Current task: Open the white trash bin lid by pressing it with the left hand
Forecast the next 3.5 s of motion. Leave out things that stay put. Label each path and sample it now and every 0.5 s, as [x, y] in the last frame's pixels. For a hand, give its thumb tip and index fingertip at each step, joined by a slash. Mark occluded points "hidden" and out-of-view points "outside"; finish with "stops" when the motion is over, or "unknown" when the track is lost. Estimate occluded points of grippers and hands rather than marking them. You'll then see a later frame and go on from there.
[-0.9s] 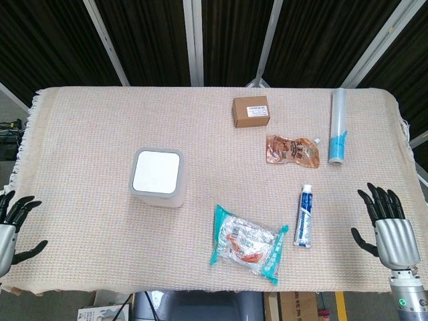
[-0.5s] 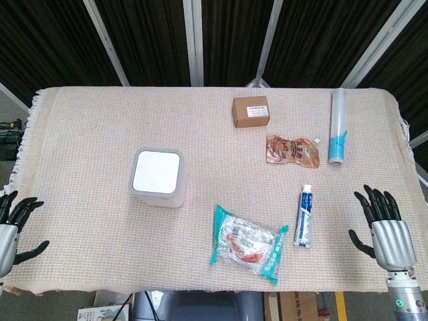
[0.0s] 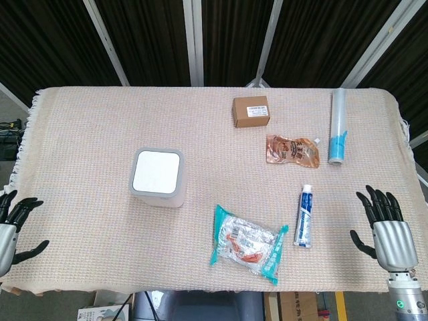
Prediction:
white trash bin lid: [156, 172] [156, 172] [156, 172] [156, 172] [156, 172] [156, 173] [155, 162] [156, 148]
left robot hand: [48, 241]/[43, 202] [62, 209]/[61, 176] [105, 190]/[114, 172] [134, 192]/[144, 182] [144, 194]/[152, 186] [145, 194]/[152, 187] [132, 198]/[139, 180] [90, 229]/[94, 195]

